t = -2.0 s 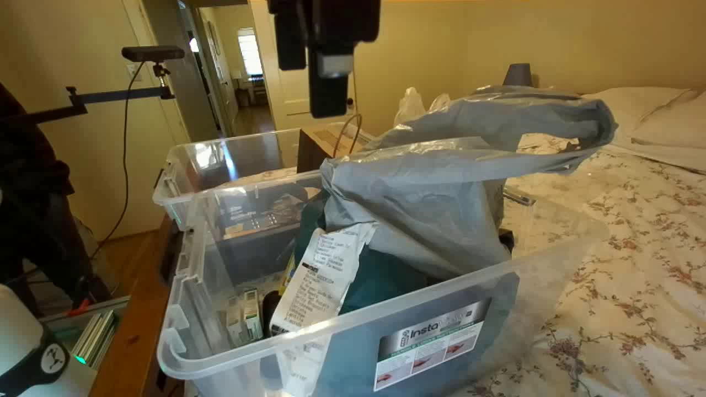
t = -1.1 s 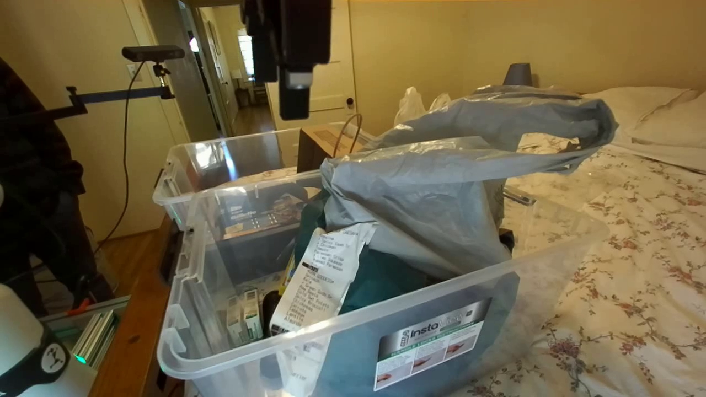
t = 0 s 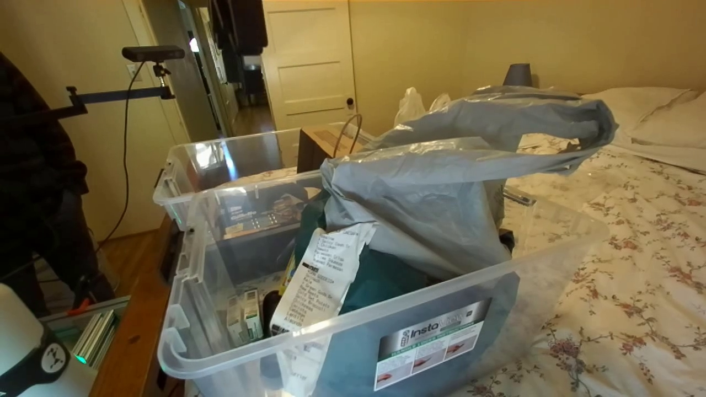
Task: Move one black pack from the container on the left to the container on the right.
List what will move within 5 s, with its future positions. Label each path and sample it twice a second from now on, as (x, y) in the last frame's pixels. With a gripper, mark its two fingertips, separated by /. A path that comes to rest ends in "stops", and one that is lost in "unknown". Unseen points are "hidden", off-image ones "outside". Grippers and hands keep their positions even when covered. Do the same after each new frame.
gripper: (253, 93)/(238, 84) (218, 100)/(198, 101) (215, 104)/(198, 105) (214, 124)/(205, 123) (243, 154)/(234, 148) (243, 163)/(237, 156) (244, 202)/(239, 194) (252, 208)/(247, 201) (268, 214)/(265, 209) (269, 210)/(270, 207) (258, 202)/(263, 204)

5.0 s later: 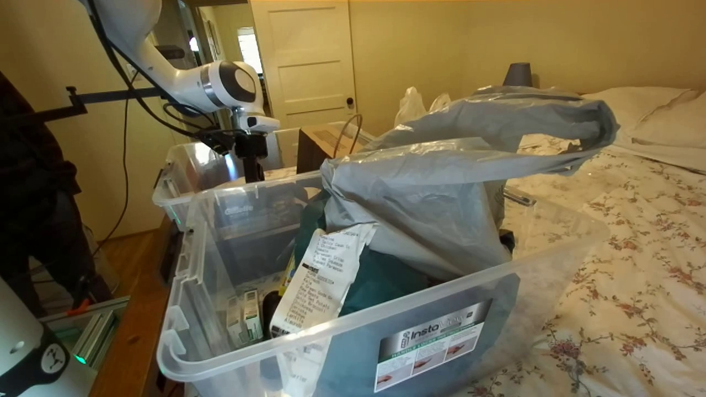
black Gillette razor pack: (260, 216) (257, 207) (254, 199) (240, 148) (241, 125) (267, 98) (284, 91) (301, 105) (339, 126) (359, 132) (371, 154)
gripper: (258, 202)/(263, 204) (257, 213)/(259, 213) (251, 197)/(251, 197) (237, 141)/(237, 141) (236, 118)/(236, 118) (269, 82)/(269, 83) (287, 74)/(286, 74) (298, 99)/(298, 99) (339, 119)/(339, 119) (360, 125)/(360, 126) (375, 147)/(374, 147)

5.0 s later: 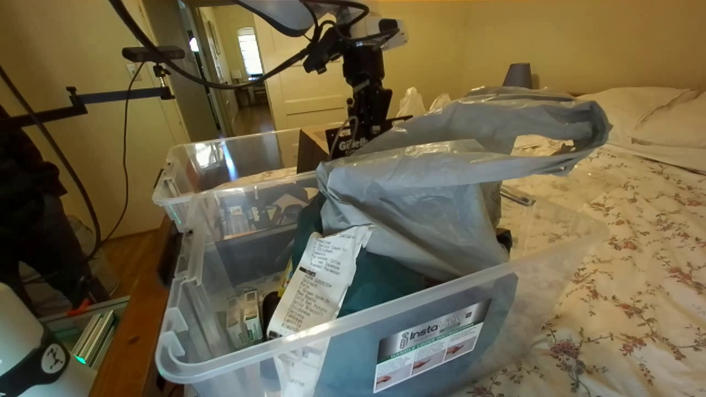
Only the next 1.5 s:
gripper: (375, 147)/(374, 147) (349, 173)/(344, 173) (351, 121)/(337, 123) (324, 102)/(306, 107)

